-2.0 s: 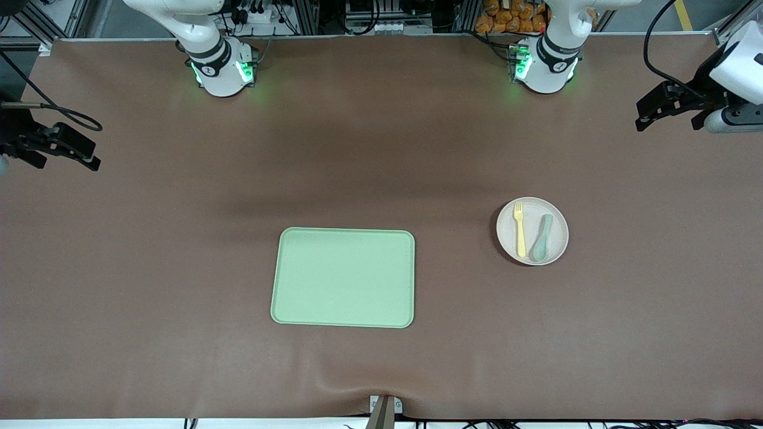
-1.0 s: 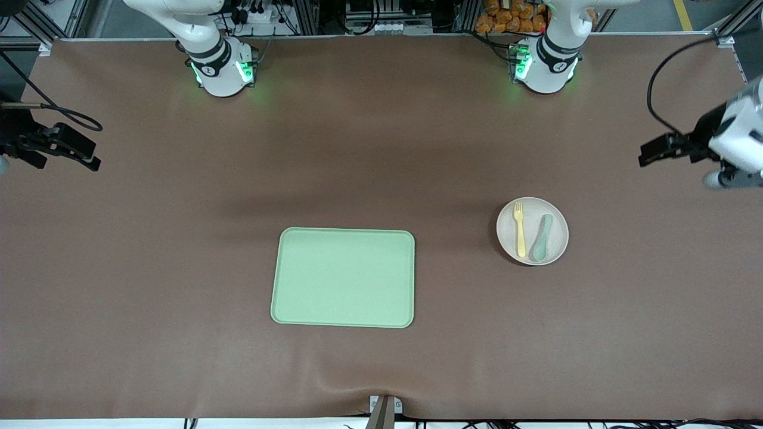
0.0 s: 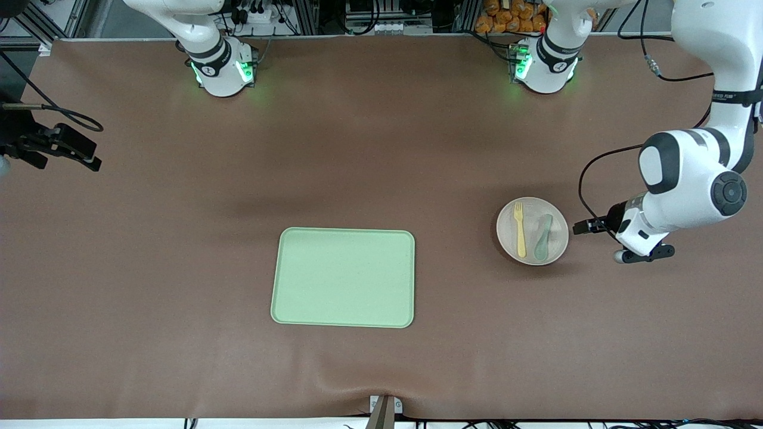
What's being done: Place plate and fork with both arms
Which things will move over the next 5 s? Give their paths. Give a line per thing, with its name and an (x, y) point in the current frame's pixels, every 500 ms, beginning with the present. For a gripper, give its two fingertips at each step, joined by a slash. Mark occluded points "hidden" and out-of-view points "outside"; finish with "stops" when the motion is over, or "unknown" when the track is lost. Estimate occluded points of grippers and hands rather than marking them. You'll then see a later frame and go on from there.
round beige plate: (532, 231) (532, 231) (532, 231) (532, 231) (532, 231) (531, 231) (530, 235) (514, 238) (489, 248) (445, 257) (398, 266)
yellow fork: (520, 229) (520, 229) (520, 229) (520, 229) (520, 229) (519, 229) (517, 235) (503, 237) (477, 247) (434, 257) (388, 266)
pale green spoon: (542, 238) (542, 238) (542, 238) (542, 238) (542, 238) (542, 238) (541, 241) (527, 243) (502, 254) (459, 263) (412, 271)
robot's left gripper: (575, 231)/(598, 227) (565, 236)/(585, 232) (556, 235)/(575, 232) (554, 234)/(567, 232) (556, 234)/(564, 232) (556, 234)/(563, 232) (557, 234)/(560, 233) (544, 233)/(546, 233) (523, 246)/(525, 246) (469, 250)/(471, 250) (406, 256)/(408, 256)

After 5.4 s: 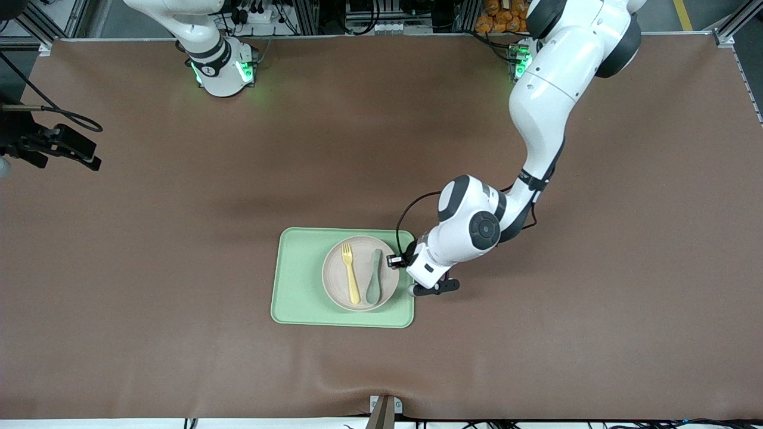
robot's left gripper: (392, 265)/(394, 265) (389, 266)/(390, 266) (389, 268)/(391, 268) (378, 267)/(403, 264) (475, 238)/(515, 236) (580, 196)/(626, 195) (606, 166)/(654, 164) (616, 161)/(665, 158) (623, 146)/(672, 143) stops
robot's right gripper: (48, 162)/(97, 165) (48, 162)/(97, 165) (48, 162)/(97, 165) (48, 162)/(97, 165) (48, 162)/(97, 165) (49, 162)/(97, 165) (49, 162)/(97, 165) (49, 162)/(97, 165) (49, 162)/(97, 165) (60, 168)/(107, 171) (131, 198)/(171, 195)

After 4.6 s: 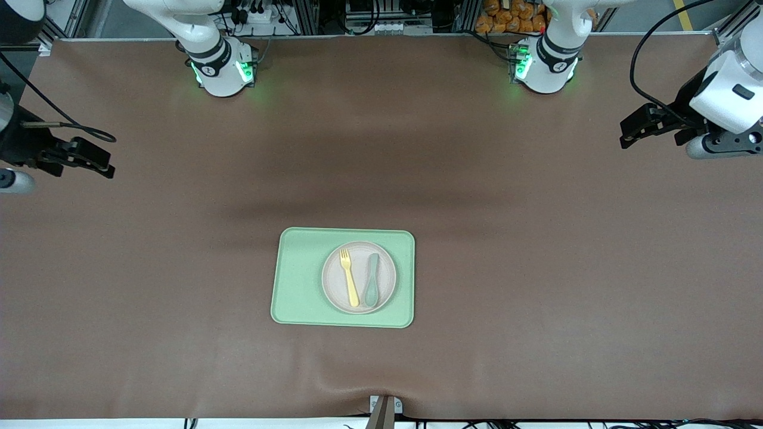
yellow fork: (349, 278) (349, 278) (349, 278) (349, 278) (349, 278) (349, 278) (349, 278) (349, 278) (348, 281) (311, 294) (295, 290)
robot's right gripper: (63, 170)/(110, 172) (139, 204)/(178, 201) (202, 243)/(239, 241) (272, 275)/(306, 276) (312, 279)/(340, 279) (332, 276)/(353, 275) (338, 278)/(355, 277) (340, 277)/(355, 275) (347, 278)/(350, 278) (316, 288)/(318, 288) (293, 286)/(296, 286)

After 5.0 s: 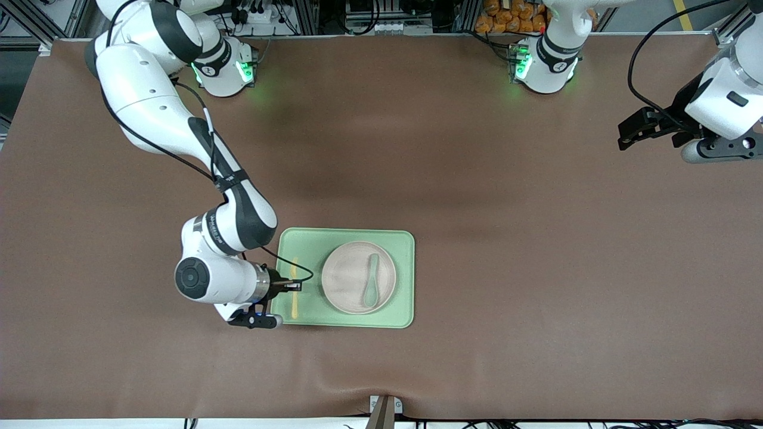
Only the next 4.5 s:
robot's right gripper: (294, 285)/(296, 286) (305, 283)/(308, 283) (293, 285)/(308, 286) (253, 279)/(283, 282) (190, 284)/(224, 286) (153, 251)/(194, 256) (132, 182)/(178, 188) (115, 172)/(161, 180) (61, 171)/(108, 171) (65, 160)/(112, 162)

